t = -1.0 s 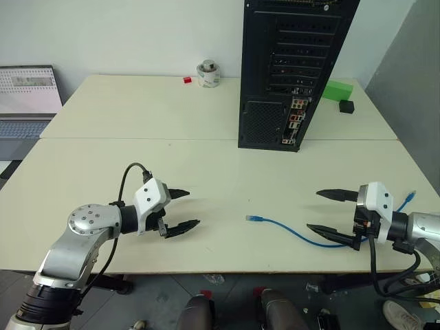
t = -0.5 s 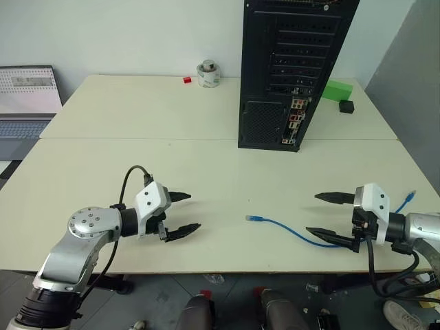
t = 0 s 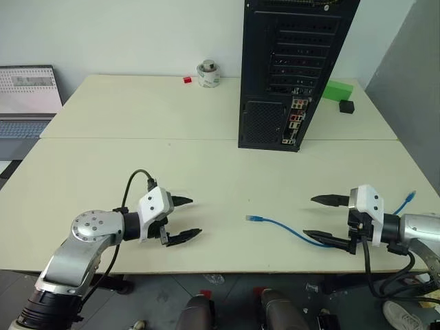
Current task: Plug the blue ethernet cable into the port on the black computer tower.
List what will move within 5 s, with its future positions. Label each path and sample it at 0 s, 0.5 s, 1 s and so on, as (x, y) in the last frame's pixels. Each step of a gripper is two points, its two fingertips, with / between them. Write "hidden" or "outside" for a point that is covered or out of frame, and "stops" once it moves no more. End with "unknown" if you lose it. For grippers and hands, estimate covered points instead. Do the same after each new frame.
blue ethernet cable: (333, 229) (333, 229) (333, 229) (332, 228) (327, 225) (325, 223) (323, 223) (321, 217) (321, 214) (321, 209) (320, 207)
left gripper: (193, 201)/(202, 230) (200, 205)/(206, 235) (205, 207)/(210, 238) (213, 205)/(218, 235) (232, 200)/(233, 227) (236, 208)/(237, 221) (239, 212)/(239, 218) (240, 198)/(239, 205) (241, 190)/(239, 198) (241, 183)/(238, 191) (241, 181)/(237, 190)
right gripper: (311, 199)/(302, 231) (283, 202)/(276, 233) (268, 210)/(262, 229) (261, 218)/(261, 221) (253, 216)/(253, 220) (251, 215)/(251, 218) (250, 213)/(249, 220) (257, 194)/(253, 213) (251, 182)/(243, 201) (245, 183)/(236, 199) (240, 184)/(235, 191)

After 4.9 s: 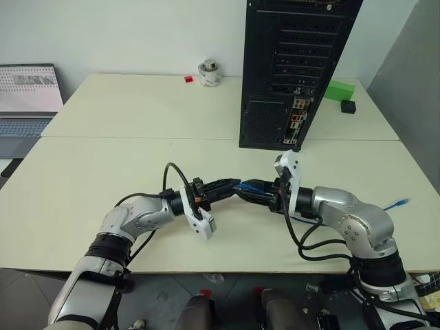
blue ethernet cable: (320, 207) (318, 209) (319, 208) (330, 198) (335, 191) (337, 189) (339, 188) (340, 188) (339, 187) (337, 186) (335, 184)
left gripper: (241, 181)/(237, 190) (239, 181)/(236, 190) (239, 181)/(239, 194) (228, 145)/(239, 161) (227, 137)/(240, 151) (229, 138)/(242, 150) (230, 138)/(243, 151) stops
right gripper: (240, 184)/(234, 191) (240, 186)/(236, 190) (241, 184)/(237, 190) (269, 151)/(266, 155) (285, 134)/(282, 138) (291, 126)/(288, 131) (293, 122)/(290, 126) (295, 120)/(292, 125) (294, 119)/(291, 123) (292, 116)/(289, 121) (290, 114)/(286, 118)

